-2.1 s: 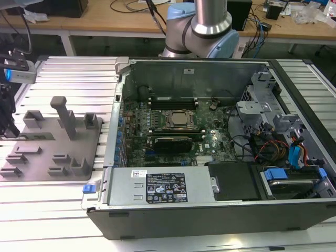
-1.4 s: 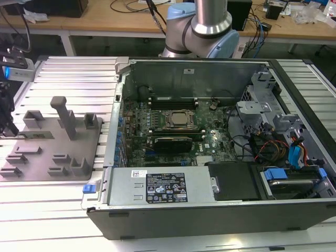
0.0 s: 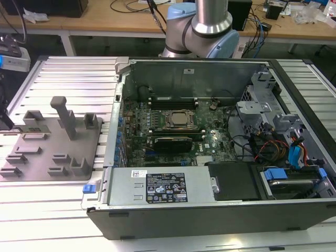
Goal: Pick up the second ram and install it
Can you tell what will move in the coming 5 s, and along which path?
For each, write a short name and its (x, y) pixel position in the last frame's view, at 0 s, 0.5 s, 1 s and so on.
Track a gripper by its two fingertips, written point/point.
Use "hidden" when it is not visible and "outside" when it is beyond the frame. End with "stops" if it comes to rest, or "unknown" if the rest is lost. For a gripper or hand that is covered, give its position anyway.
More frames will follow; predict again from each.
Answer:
green RAM stick: (20, 129) (17, 125) (12, 118) (6, 110) (2, 104) (0, 100) (0, 96) (0, 94) (0, 92) (0, 90) (0, 88)
gripper: (16, 137)/(16, 137) (15, 135)/(15, 135) (9, 128)/(9, 128) (3, 119)/(3, 119) (0, 116)/(0, 116) outside outside outside outside outside (1, 100)/(1, 100)

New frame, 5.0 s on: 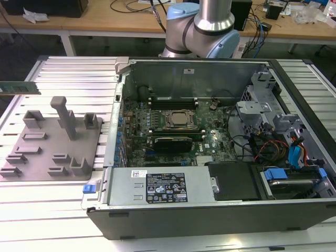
green RAM stick: (0, 88) (14, 88) (28, 88) (43, 88) (59, 88) (70, 88) (87, 88) (100, 88) (108, 88) (114, 88) (122, 88)
gripper: (1, 100)/(1, 100) (16, 100)/(16, 100) (31, 100)/(31, 100) (45, 99)/(45, 99) (58, 99)/(58, 99) (71, 98)/(71, 98) (85, 98)/(85, 98) (96, 98)/(96, 98) (103, 98)/(103, 98) (109, 97)/(109, 97) (117, 97)/(117, 97)

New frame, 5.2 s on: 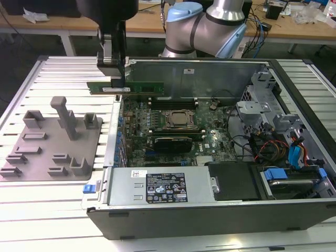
green RAM stick: (125, 88) (139, 91) (153, 95) (167, 98) (172, 100) (174, 102) (175, 104) (176, 106) stops
gripper: (119, 97)/(119, 97) (129, 97)/(129, 97) (141, 99)/(141, 99) (159, 105)/(159, 105) (166, 107)/(166, 107) (167, 107)/(167, 107) (168, 109)/(168, 109) (170, 112)/(170, 112) stops

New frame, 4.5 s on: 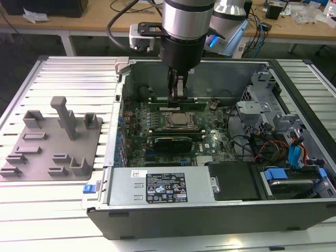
green RAM stick: (177, 107) (178, 106) (178, 107) (178, 109) (179, 112) (179, 113) (179, 113) (179, 114) (179, 116) (179, 117) (178, 119)
gripper: (171, 111)/(171, 111) (171, 110)/(171, 110) (172, 111)/(172, 111) (172, 112)/(172, 112) (173, 114)/(173, 114) (174, 116)/(174, 116) (174, 116)/(174, 116) (174, 116)/(174, 116) (174, 116)/(174, 116) (174, 118)/(174, 118) (173, 121)/(173, 121)

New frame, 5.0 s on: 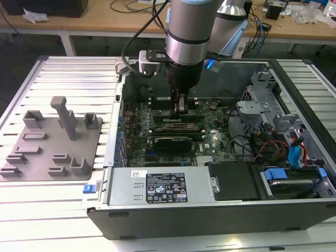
green RAM stick: (178, 119) (178, 120) (178, 120) (178, 121) (178, 121) (178, 122) (178, 123) (178, 125) (177, 126) stops
gripper: (173, 121)/(173, 121) (173, 122)/(173, 122) (173, 123)/(173, 123) (173, 123)/(173, 123) (173, 124)/(173, 124) (173, 124)/(173, 124) (173, 125)/(173, 125) (173, 127)/(173, 127) (173, 128)/(173, 128) stops

